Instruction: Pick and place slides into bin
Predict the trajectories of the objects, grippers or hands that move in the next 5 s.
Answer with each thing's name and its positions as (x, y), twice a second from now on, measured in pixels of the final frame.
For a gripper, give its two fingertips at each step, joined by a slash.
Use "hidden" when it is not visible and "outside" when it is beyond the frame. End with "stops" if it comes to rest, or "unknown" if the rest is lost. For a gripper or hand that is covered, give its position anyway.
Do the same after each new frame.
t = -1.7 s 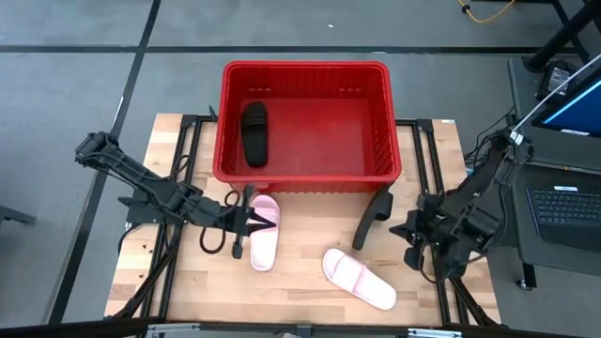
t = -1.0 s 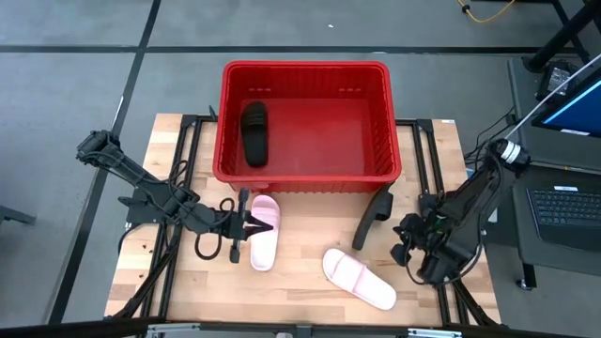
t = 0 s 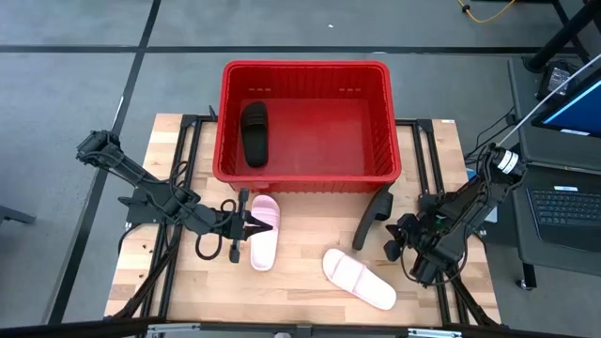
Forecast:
black slide sandal: (373, 215) (373, 215) (373, 215) (373, 215) (372, 217) (371, 219) (372, 225) (372, 231) (366, 226) (355, 213) (343, 201)
pink slide sandal: (359, 279) (359, 279) (359, 279) (359, 279) (359, 279) (359, 279) (360, 288) (362, 301) stops
robot's left gripper: (273, 228)/(273, 228) (272, 228)/(272, 228) (272, 228)/(272, 228) (272, 228)/(272, 228) (272, 228)/(272, 228) (272, 228)/(272, 228) (272, 228)/(272, 228) (272, 228)/(272, 228) (273, 224)/(273, 224) (274, 222)/(274, 222) (277, 212)/(277, 213)
robot's right gripper: (386, 227)/(387, 226) (383, 226)/(384, 225) (382, 230)/(385, 228) (382, 223)/(389, 218) (382, 216)/(390, 212) (386, 214)/(387, 213) (382, 227)/(382, 226) (382, 225)/(383, 224) (379, 217)/(380, 217) (367, 202)/(367, 201) (355, 190)/(356, 189)

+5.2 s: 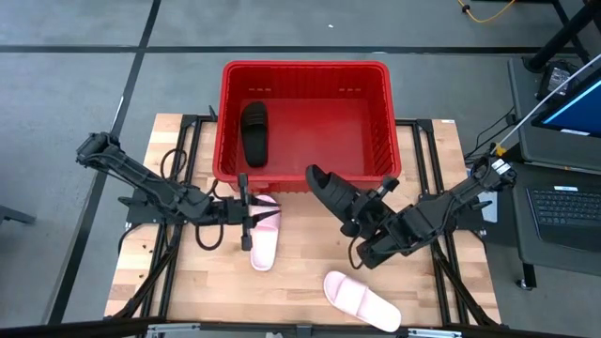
black slide sandal: (337, 196) (325, 186) (321, 182) (321, 179) (320, 179) (321, 180) (322, 181) (322, 179) (320, 177) (320, 173) (319, 168)
robot's left gripper: (281, 206)/(281, 211) (301, 199)/(304, 213) (321, 197)/(324, 209) (325, 186)/(329, 199) (325, 188)/(329, 201) (325, 194)/(329, 207) (319, 203)/(323, 216) (324, 196)/(328, 209) (325, 195)/(329, 208) (326, 185)/(329, 197) (324, 179)/(328, 191)
robot's right gripper: (348, 186)/(349, 185) (333, 176)/(334, 175) (333, 171)/(334, 171) (333, 171)/(334, 170) (333, 173)/(334, 172) (332, 173)/(333, 172) (333, 170)/(334, 169) (334, 168)/(335, 167) (333, 169)/(334, 168) (334, 172)/(335, 171) (332, 176)/(333, 175)

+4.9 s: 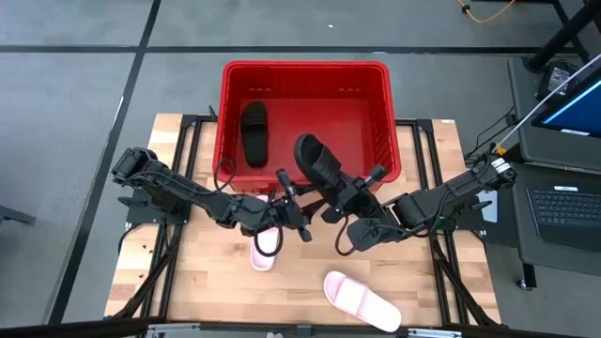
black slide sandal: (319, 168) (319, 169) (318, 169) (319, 168) (322, 168) (320, 166) (318, 163) (307, 152) (299, 146) (294, 143) (295, 132)
robot's left gripper: (324, 180)/(328, 192) (322, 176)/(327, 188) (317, 168)/(322, 179) (316, 166)/(321, 175) (318, 169)/(318, 169) (315, 162)/(315, 162) (311, 159)/(311, 159) (297, 144)/(297, 144) (275, 138)/(275, 138) (281, 137)/(281, 137) (285, 125)/(285, 125)
robot's right gripper: (332, 175)/(333, 174) (329, 181)/(330, 180) (328, 186)/(329, 185) (328, 187)/(328, 186) (327, 188)/(328, 187) (319, 198)/(324, 190) (317, 206)/(321, 198) (333, 208)/(333, 207) (362, 209)/(362, 209) (363, 207)/(363, 207) (375, 208)/(375, 208)

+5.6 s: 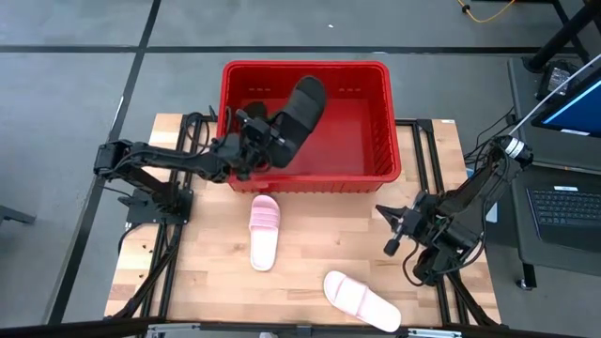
black slide sandal: (297, 120) (295, 117) (294, 114) (289, 114) (288, 114) (288, 113) (288, 113) stops
robot's left gripper: (285, 107)/(285, 107) (280, 102)/(280, 102) (280, 102)/(280, 102) (273, 103)/(273, 103) (274, 105)/(275, 105) (275, 103)/(275, 103) (273, 101)/(273, 101) (272, 102)/(272, 102) stops
robot's right gripper: (376, 207)/(377, 207) (375, 198)/(375, 197) (373, 200)/(373, 200) (372, 201)/(373, 200) (372, 194)/(372, 193) (373, 191)/(373, 191) stops

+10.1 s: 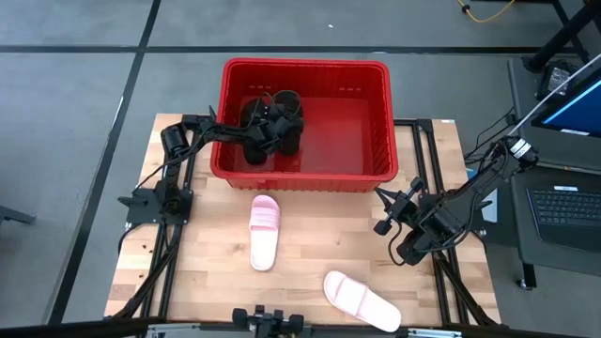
robot's left gripper: (279, 110)/(282, 110) (277, 110)/(283, 111) (280, 108)/(286, 110) (279, 110)/(285, 113) (278, 111)/(283, 114) (276, 108)/(282, 112) (287, 116)/(292, 121) (295, 122)/(299, 128) (298, 151)/(299, 152) (284, 182)/(284, 182) (269, 192)/(269, 192)
robot's right gripper: (375, 189)/(375, 188) (375, 189)/(375, 188) (375, 189)/(375, 188) (375, 190)/(375, 189) (375, 190)/(375, 189) (375, 190)/(375, 189) (374, 190)/(375, 189) (374, 190)/(375, 189) (374, 191)/(374, 191) (363, 203)/(363, 202) (360, 201)/(361, 200)

